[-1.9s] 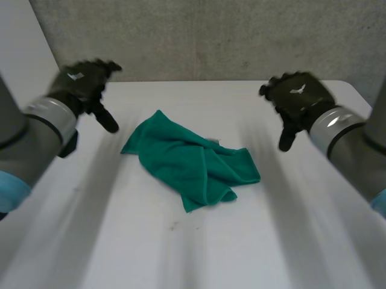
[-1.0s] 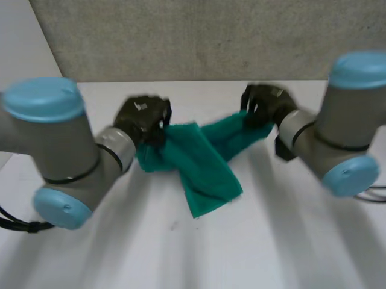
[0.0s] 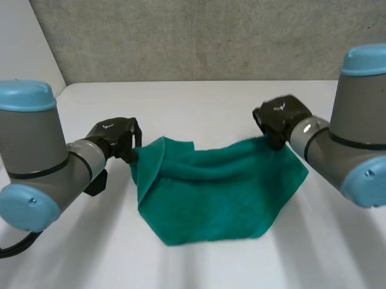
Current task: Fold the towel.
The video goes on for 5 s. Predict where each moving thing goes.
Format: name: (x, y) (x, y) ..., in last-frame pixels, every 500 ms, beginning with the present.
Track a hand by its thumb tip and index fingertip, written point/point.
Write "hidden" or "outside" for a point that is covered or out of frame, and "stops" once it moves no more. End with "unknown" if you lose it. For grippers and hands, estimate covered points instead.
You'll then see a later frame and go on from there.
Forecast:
green towel: (214, 188) (218, 170) (212, 182) (213, 181) (218, 177) (234, 175) (231, 176) (230, 174) (226, 37) (205, 148) (209, 151)
left robot hand: (135, 158)/(139, 148) (141, 169)/(143, 149) (130, 180)/(134, 130) (128, 173)/(144, 128) (145, 180)/(164, 140) (163, 186)/(179, 156) (158, 174)/(173, 152) (151, 150)/(159, 139) (92, 41)/(96, 29) (119, 168)/(125, 154) (119, 170)/(125, 156)
right robot hand: (274, 147)/(265, 134) (258, 110)/(250, 87) (248, 188)/(234, 142) (219, 228)/(209, 201) (275, 184)/(263, 164) (315, 185)/(299, 165) (311, 191)/(295, 172) (302, 151)/(286, 134) outside (281, 186)/(271, 169) (276, 203)/(273, 167)

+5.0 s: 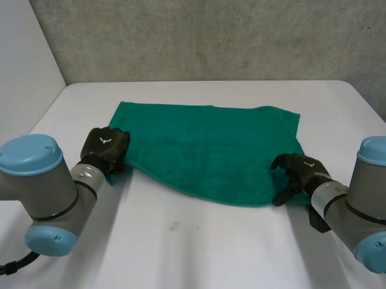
green towel: (209, 151) (209, 150) (209, 148) (209, 144) (208, 138) (204, 176) (158, 84) (123, 90) (118, 105) (158, 133) (198, 161)
left robot hand: (119, 170)/(125, 156) (115, 172)/(122, 157) (113, 172)/(119, 158) (109, 172)/(114, 159) (96, 166)/(101, 154) (74, 199)/(86, 183) outside outside (41, 37)/(50, 23) (72, 81)/(80, 67) (102, 125)/(111, 110)
right robot hand: (276, 203)/(273, 167) (297, 210)/(291, 174) (315, 203)/(308, 180) (325, 185)/(319, 169) (335, 169)/(328, 152) (355, 201)/(332, 183) outside outside (248, 137)/(232, 93) (259, 151)/(241, 109) (269, 166)/(251, 126)

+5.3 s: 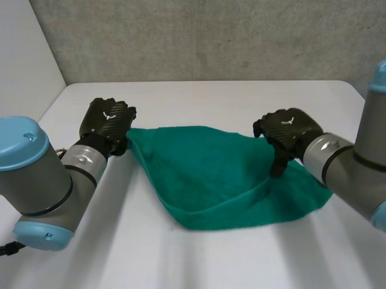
green towel: (221, 178) (221, 175) (221, 172) (218, 178) (216, 48) (207, 120) (210, 159) (217, 175) (217, 171) (225, 173) (230, 177)
left robot hand: (121, 152)/(129, 136) (109, 167)/(118, 150) (98, 183)/(107, 164) (92, 194)/(102, 177) outside (104, 175)/(112, 159) (107, 169)/(115, 153) (110, 161)/(118, 144) (119, 147)/(128, 120) (117, 149)/(131, 104) (114, 155)/(127, 106)
right robot hand: (276, 175)/(257, 135) (300, 182)/(281, 151) (325, 189)/(305, 167) (332, 195)/(313, 177) outside (302, 170)/(293, 151) (310, 168)/(301, 151) (320, 166)/(311, 150) (313, 172)/(302, 139) (343, 189)/(331, 155) (319, 184)/(309, 166)

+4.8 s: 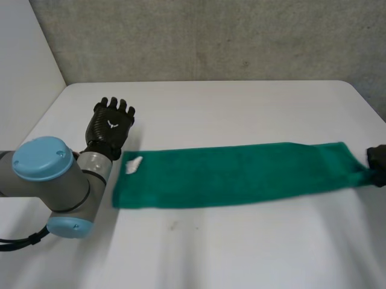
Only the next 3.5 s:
green towel: (237, 176) (219, 180) (210, 183) (207, 183) (194, 183) (185, 185) stops
left robot hand: (118, 155)/(132, 109) (108, 154)/(118, 101) (124, 154)/(137, 96) (140, 160)/(155, 101) (137, 162)/(145, 101) (152, 184)/(152, 128) (155, 186)/(153, 131) (147, 145)/(148, 81)
right robot hand: (378, 184)/(370, 166) (230, 184)/(217, 166) (222, 193)/(202, 159) (265, 187)/(248, 155) (221, 195)/(199, 157) (204, 195)/(191, 147) (230, 172)/(223, 123) (260, 124)/(255, 66)

